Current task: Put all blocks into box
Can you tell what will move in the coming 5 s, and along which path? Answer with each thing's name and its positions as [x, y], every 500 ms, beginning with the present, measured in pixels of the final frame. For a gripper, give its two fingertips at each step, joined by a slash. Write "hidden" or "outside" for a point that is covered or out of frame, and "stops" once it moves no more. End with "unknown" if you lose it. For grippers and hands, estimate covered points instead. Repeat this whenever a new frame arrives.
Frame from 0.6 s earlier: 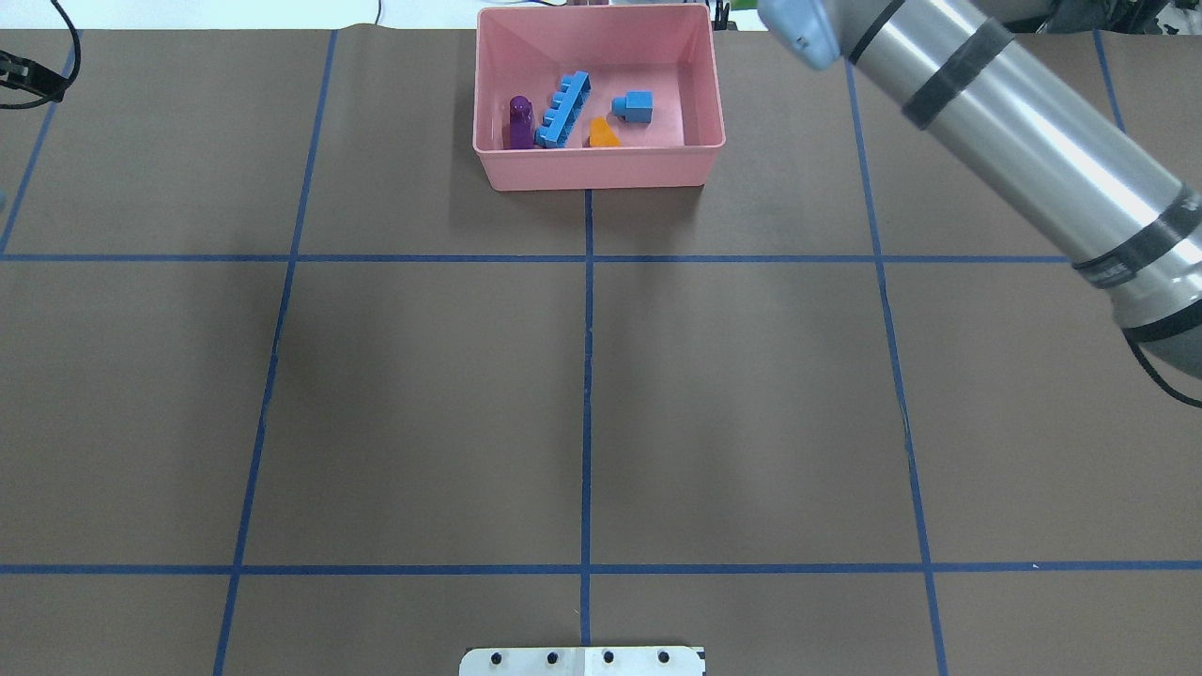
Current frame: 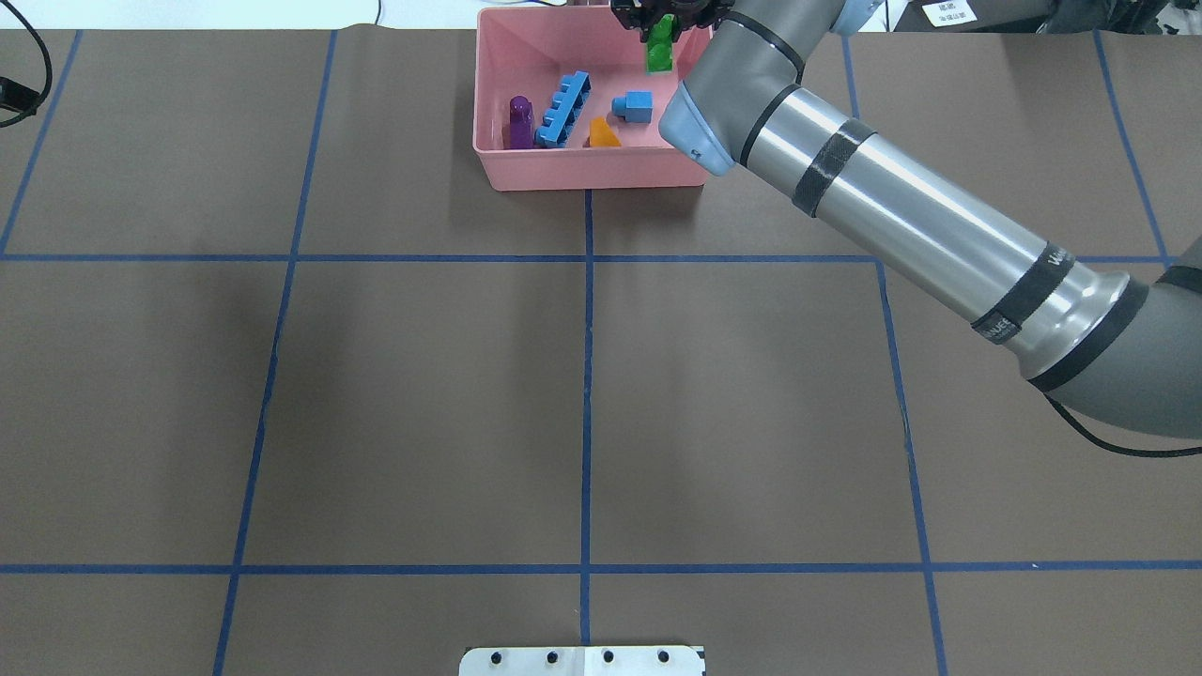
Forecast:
green block: [659, 45] [664, 97] [669, 146] stops
small blue block: [633, 107] [636, 89] [639, 71] stops
robot's left gripper: outside/[35, 118] outside/[30, 123] outside outside outside outside outside stops
robot's right gripper: [648, 37]/[674, 36] [626, 41]/[687, 36] outside [983, 2]/outside [1156, 98]/outside outside outside outside outside outside outside

